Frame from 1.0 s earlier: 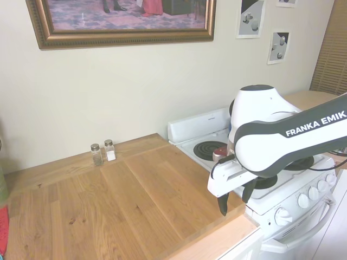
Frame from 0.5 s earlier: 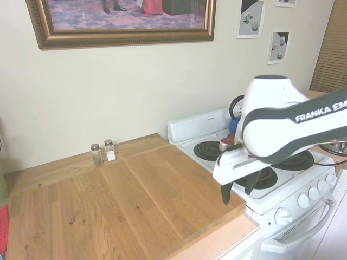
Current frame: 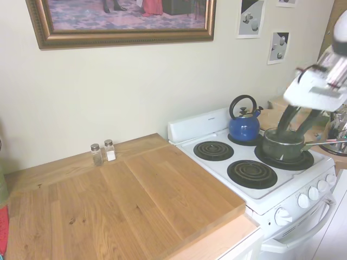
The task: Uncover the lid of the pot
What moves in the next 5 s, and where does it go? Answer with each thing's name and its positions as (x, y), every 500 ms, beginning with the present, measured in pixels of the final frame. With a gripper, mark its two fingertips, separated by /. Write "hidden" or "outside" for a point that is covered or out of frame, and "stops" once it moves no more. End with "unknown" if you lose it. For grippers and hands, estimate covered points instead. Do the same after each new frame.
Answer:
glass pot lid: (284, 135) (284, 135) (284, 135) (284, 135) (284, 135) (283, 134) (281, 132) (273, 125) (264, 119) (220, 173) (196, 184)
robot gripper: (278, 137)/(296, 138) (267, 112)/(286, 121) (268, 114)/(288, 122) (269, 118)/(290, 125) (274, 124)/(288, 129) (278, 127)/(285, 129) (278, 125)/(282, 126) (271, 118)/(274, 119) (263, 110)/(266, 111) (218, 162)/(221, 162) (196, 175)/(199, 174)

